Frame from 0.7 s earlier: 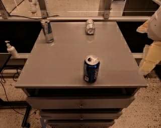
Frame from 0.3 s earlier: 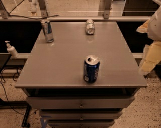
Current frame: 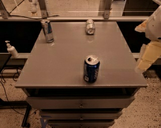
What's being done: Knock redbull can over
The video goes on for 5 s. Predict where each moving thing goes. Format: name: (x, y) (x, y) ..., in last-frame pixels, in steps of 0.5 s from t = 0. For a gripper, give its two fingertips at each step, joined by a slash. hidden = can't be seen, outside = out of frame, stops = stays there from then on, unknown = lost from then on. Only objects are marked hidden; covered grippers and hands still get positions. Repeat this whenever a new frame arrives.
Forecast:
silver and blue Red Bull can: (47, 31) (47, 31) (47, 31) (47, 31) (47, 31) (47, 31) (47, 31) (47, 31) (46, 31) (47, 29) (54, 20)
robot gripper with yellow fingers: (138, 71)/(138, 63) (117, 62)/(117, 56) (96, 55)/(97, 49) (77, 50)/(78, 44) (58, 44)/(59, 39) (55, 42)/(57, 38) (53, 41)/(54, 37) (44, 37)/(46, 33) (39, 33)/(42, 29) (39, 28)/(42, 25) (46, 20)/(48, 17)

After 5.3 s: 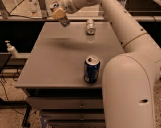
silver and blue Red Bull can: (60, 15) (71, 20) (82, 31) (87, 37) (91, 43) (94, 47) (94, 48) stops
robot gripper with yellow fingers: (52, 16)/(55, 13) (64, 23)/(65, 19) (76, 36)/(77, 31) (81, 42)/(81, 37) (85, 49)/(86, 43) (89, 54)/(89, 48) (89, 55)/(90, 49) (91, 57)/(91, 48) (92, 57)/(91, 47) (96, 55)/(96, 47) (103, 50)/(104, 45)

